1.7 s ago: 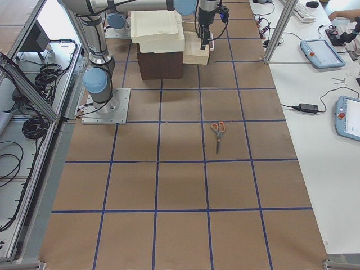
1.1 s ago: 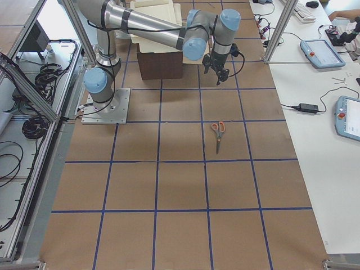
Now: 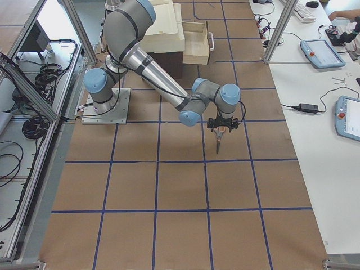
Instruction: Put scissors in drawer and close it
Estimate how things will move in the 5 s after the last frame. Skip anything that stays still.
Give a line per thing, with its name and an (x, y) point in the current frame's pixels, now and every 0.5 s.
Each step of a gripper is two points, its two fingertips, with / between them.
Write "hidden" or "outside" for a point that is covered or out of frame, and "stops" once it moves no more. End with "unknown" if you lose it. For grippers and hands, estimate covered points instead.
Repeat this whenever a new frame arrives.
orange-handled scissors: (218, 134) (218, 134) (218, 134) (218, 134) (219, 131) (223, 117) (219, 86) (210, 54) (202, 37) (197, 34) (196, 36)
robot's right gripper: (213, 131)/(229, 131) (213, 137)/(228, 137) (211, 137)/(226, 136) (212, 138)/(222, 138) (216, 136)/(221, 136) (221, 122)/(226, 122) (220, 84)/(225, 84) (210, 53)/(215, 53) (199, 37)/(204, 37) (194, 36)/(199, 36) (194, 38)/(198, 39)

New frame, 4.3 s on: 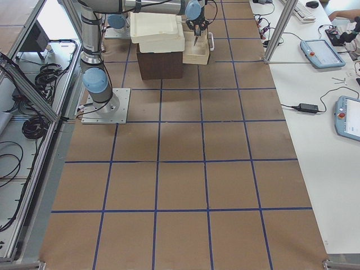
orange-handled scissors: (197, 33) (196, 35) (195, 38) (195, 40) stops
robot's left gripper: outside outside outside outside outside outside outside outside outside outside (202, 1)/(203, 7)
robot's right gripper: (196, 35)/(200, 35) (194, 37)/(198, 38) (193, 40)/(198, 40) (193, 42)/(197, 42) (193, 43)/(197, 43) (193, 43)/(197, 43) (192, 44)/(197, 44) (192, 43)/(197, 44) (195, 36)/(207, 37) (200, 34)/(213, 38) (197, 32)/(203, 43)

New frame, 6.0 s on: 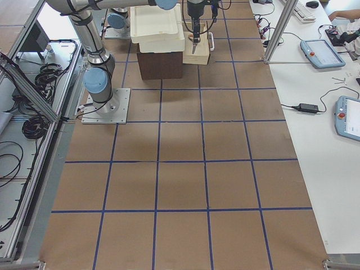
orange-handled scissors: (195, 42) (195, 42) (195, 42) (192, 42) (189, 41) (185, 41) (182, 41) hidden hidden hidden hidden
wooden drawer with white handle: (196, 43) (196, 43) (196, 43) (194, 42) (191, 42) (187, 42) (183, 42) (178, 42) (175, 42) stops
robot's left gripper: (213, 20)/(214, 23) (211, 22)/(212, 26) (206, 23)/(208, 26) (202, 23)/(204, 26) (197, 23)/(200, 26) (193, 23)/(196, 26) (187, 23)/(191, 27) (183, 22)/(186, 26) (181, 21)/(184, 25) (179, 21)/(183, 25) (178, 20)/(182, 24)

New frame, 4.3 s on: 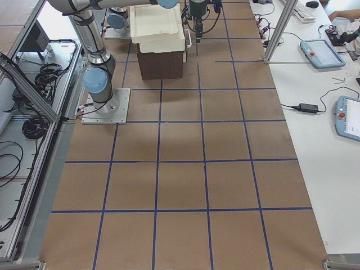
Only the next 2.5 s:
robot's left gripper: (180, 21)/(183, 25) (177, 20)/(181, 24) (186, 20)/(190, 23) (196, 6)/(199, 11) outside outside

